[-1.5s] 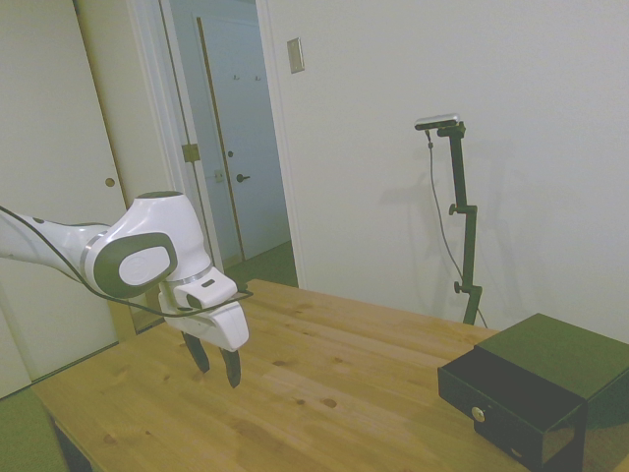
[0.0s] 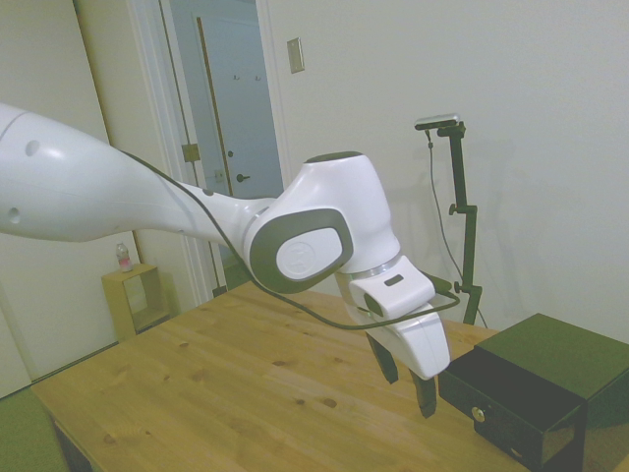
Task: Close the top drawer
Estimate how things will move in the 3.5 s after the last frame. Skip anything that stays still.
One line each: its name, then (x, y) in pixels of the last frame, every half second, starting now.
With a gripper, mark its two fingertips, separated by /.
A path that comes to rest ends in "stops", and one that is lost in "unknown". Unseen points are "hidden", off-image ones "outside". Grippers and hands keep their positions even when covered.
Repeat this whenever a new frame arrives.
black drawer with gold knob: (530, 384) (530, 384) (530, 384) (530, 384) (539, 378) (554, 368) (564, 363) (564, 363)
gripper: (427, 408)/(395, 377) (440, 412)/(406, 381) (440, 413)/(412, 386) (451, 413)/(441, 402) (470, 405)/(469, 404) (490, 385)/(490, 385) (509, 381)/(509, 381) (477, 360)/(477, 360)

